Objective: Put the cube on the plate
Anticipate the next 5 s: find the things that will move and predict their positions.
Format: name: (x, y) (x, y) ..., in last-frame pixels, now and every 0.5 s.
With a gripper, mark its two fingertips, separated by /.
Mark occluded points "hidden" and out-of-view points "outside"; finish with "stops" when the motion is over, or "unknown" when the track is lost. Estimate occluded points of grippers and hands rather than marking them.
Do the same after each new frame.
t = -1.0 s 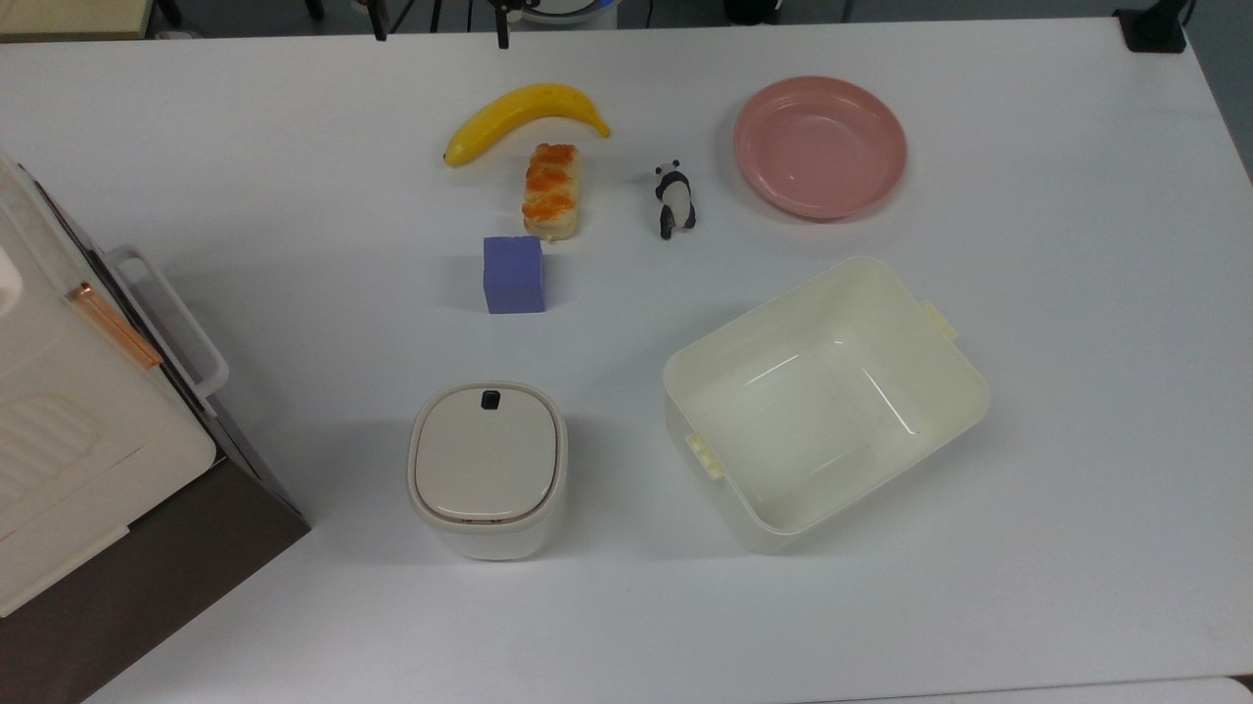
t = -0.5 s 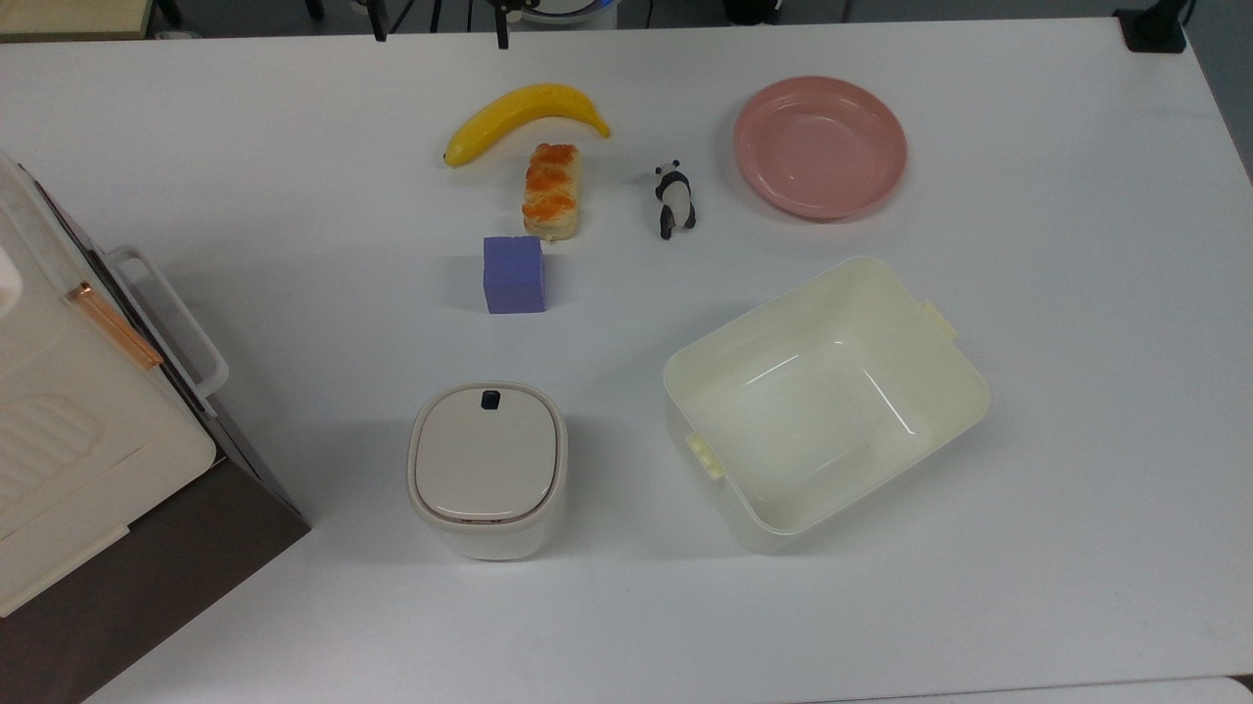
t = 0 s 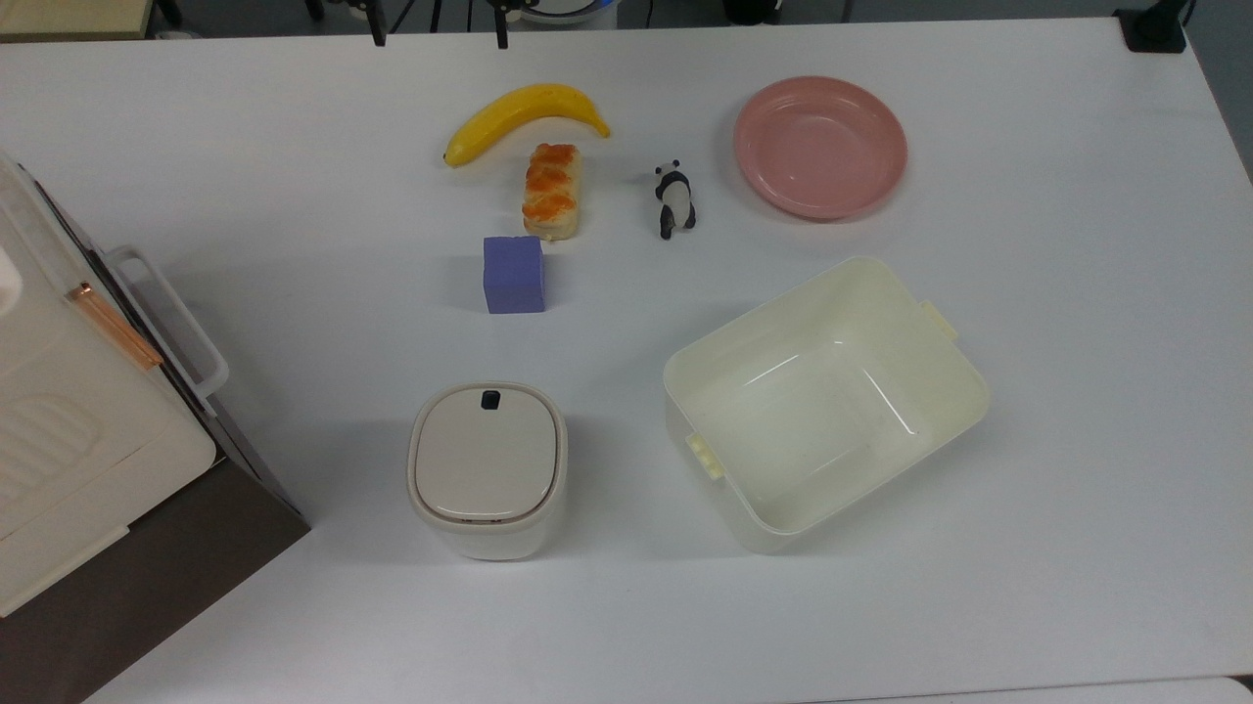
purple cube: (513, 274) (513, 274) (513, 274) (513, 274) (516, 274) (535, 275) (639, 240) (762, 171) (805, 117) (814, 112) (814, 111)
gripper: (388, 41)/(497, 43) (389, 54)/(497, 51) (422, 111)/(522, 104) (444, 196)/(534, 188) (477, 257)/(561, 254) (510, 286)/(560, 285) (606, 259)/(656, 250) (744, 188)/(786, 169) (787, 138)/(830, 110) (767, 141)/(838, 114) (546, 155)/(643, 155)

